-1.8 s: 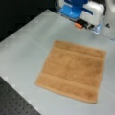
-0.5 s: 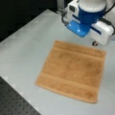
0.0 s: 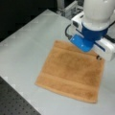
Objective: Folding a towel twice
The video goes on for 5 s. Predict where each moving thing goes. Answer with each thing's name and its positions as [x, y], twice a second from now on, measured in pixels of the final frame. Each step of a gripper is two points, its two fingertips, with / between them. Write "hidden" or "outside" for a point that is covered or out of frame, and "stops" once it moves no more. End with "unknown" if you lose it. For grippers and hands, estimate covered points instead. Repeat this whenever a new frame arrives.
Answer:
gripper: [83, 47]/[97, 58] [87, 64]/[101, 77] [87, 75]/[99, 89] [89, 80]/[100, 97] [88, 88]/[99, 105] [88, 92]/[99, 109] [88, 93]/[99, 110] [89, 94]/[99, 110] [89, 94]/[99, 110] [91, 94]/[100, 110] [88, 94]/[97, 110]

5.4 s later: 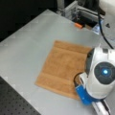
tan towel: [73, 71] [73, 71] [73, 71] [73, 71] [72, 69] [72, 66] [72, 64] [74, 60] [75, 59] [76, 57] [77, 55]
gripper: [88, 94]/[96, 110] [88, 94]/[96, 110] [91, 99]/[95, 106] [92, 100]/[92, 101] [88, 91]/[88, 91] [78, 76]/[78, 77] [87, 67]/[87, 67] [95, 57]/[95, 58] [96, 51]/[96, 51] [98, 47]/[98, 47] [100, 43]/[101, 43]

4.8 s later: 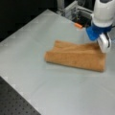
gripper: [99, 44]/[99, 45] [101, 43]/[101, 43] [100, 45]/[101, 47] [98, 43]/[101, 51] [100, 37]/[105, 48] [101, 38]/[108, 49] [101, 48]/[111, 59] [98, 53]/[108, 65] [99, 58]/[109, 70] [98, 63]/[108, 75] [98, 65]/[107, 77]

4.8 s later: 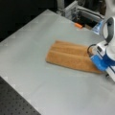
tan towel: [77, 57] [77, 57] [77, 57] [77, 57] [76, 57] [75, 56] [72, 54] [66, 52] [64, 51] [62, 51] [61, 51]
gripper: [98, 64]/[107, 76] [97, 65]/[107, 77] [97, 65]/[107, 77] [99, 67]/[104, 73] [101, 70]/[101, 71] [99, 66]/[99, 67] [90, 58]/[91, 59] [76, 43]/[76, 43] [62, 39]/[62, 40] [51, 42]/[52, 42] [52, 47]/[52, 48]

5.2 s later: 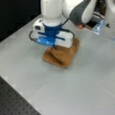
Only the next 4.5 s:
gripper: [53, 50]/[54, 50] [52, 49]/[53, 49] [50, 47]/[50, 47] [50, 49]/[50, 49] [50, 50]/[50, 51] [46, 50]/[53, 52] [42, 44]/[53, 48] [44, 35]/[56, 39] [48, 30]/[60, 35] [54, 25]/[65, 31]

